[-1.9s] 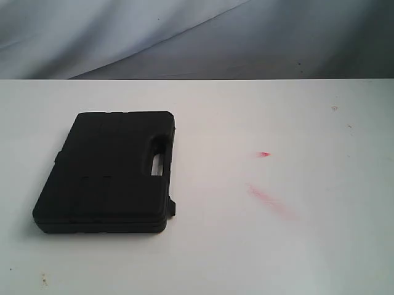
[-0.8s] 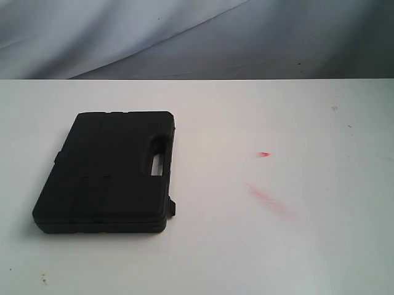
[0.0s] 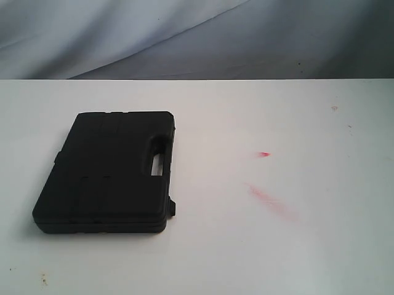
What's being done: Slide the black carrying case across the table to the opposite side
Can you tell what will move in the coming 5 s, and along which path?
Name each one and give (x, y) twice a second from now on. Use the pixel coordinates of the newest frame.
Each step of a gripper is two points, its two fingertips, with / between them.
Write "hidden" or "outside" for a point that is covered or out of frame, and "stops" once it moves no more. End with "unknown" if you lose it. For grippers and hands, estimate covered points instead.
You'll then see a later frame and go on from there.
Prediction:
robot's left gripper: outside outside (11, 148)/(11, 148) (47, 111)/(47, 111) (125, 124)/(125, 124) (155, 139)/(155, 139) (152, 133)/(152, 133) (171, 135)/(171, 135) (162, 143)/(179, 142) (162, 156)/(179, 156) (167, 160)/(175, 160)

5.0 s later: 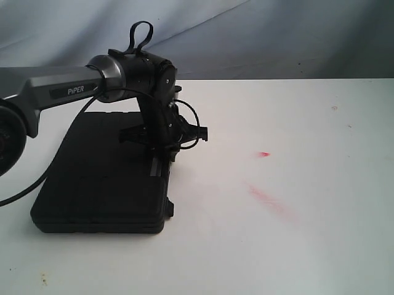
black carrying case: (106, 171) (139, 173) (155, 172) (158, 171) (157, 170) (151, 169) (147, 166) stops
robot's left gripper: (167, 160)/(175, 160) (195, 163)/(203, 162) (216, 158)/(224, 155) (218, 159)/(226, 157) (216, 159)/(236, 154) (209, 159)/(232, 155) (186, 131)/(209, 132) (206, 129)/(206, 129) (200, 143)/(200, 143) (183, 127)/(183, 127) (152, 122)/(152, 122)

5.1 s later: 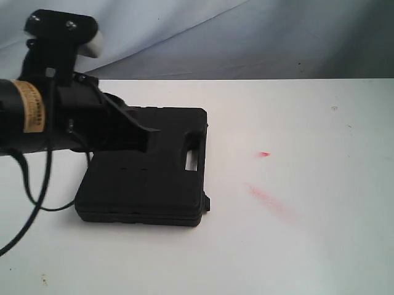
robot's left gripper: (139, 119)/(139, 119) (21, 100)/(21, 100) outside outside outside outside outside stops

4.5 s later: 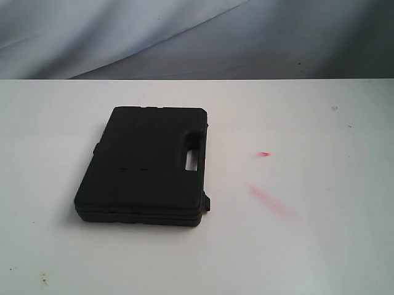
robot's right gripper: outside outside outside (388, 78)/(388, 78) (298, 101)/(298, 101) (224, 113)/(224, 113) (203, 121)/(203, 121) (198, 138)/(198, 138) (186, 155)/(199, 156) (189, 148)/(206, 148) (193, 166)/(208, 166)

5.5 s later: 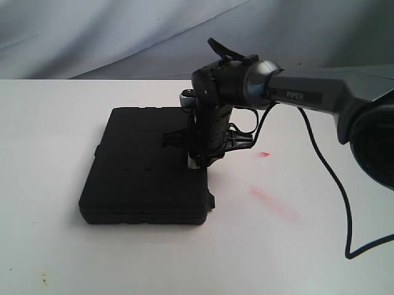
black carrying case: (148, 165) (163, 166) (206, 168) (236, 165) (261, 161) (279, 158) (288, 158) (295, 157) stops
robot's right gripper: (197, 164)/(206, 165) (207, 165)/(216, 165) (253, 168)/(262, 168) (279, 165)/(288, 166) (303, 161)/(312, 161) (321, 159)/(330, 159) (327, 158)/(336, 158) (336, 157)/(346, 157) (330, 158)/(352, 157) (336, 135)/(365, 135) (350, 131)/(381, 134)

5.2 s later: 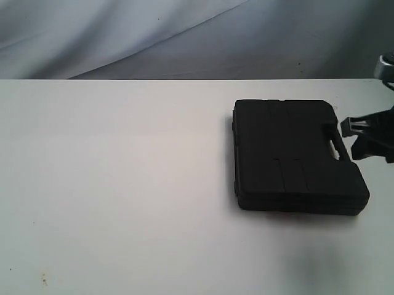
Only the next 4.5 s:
robot's right gripper: (353, 152)/(385, 156) (392, 156)/outside outside outside outside outside outside outside stops

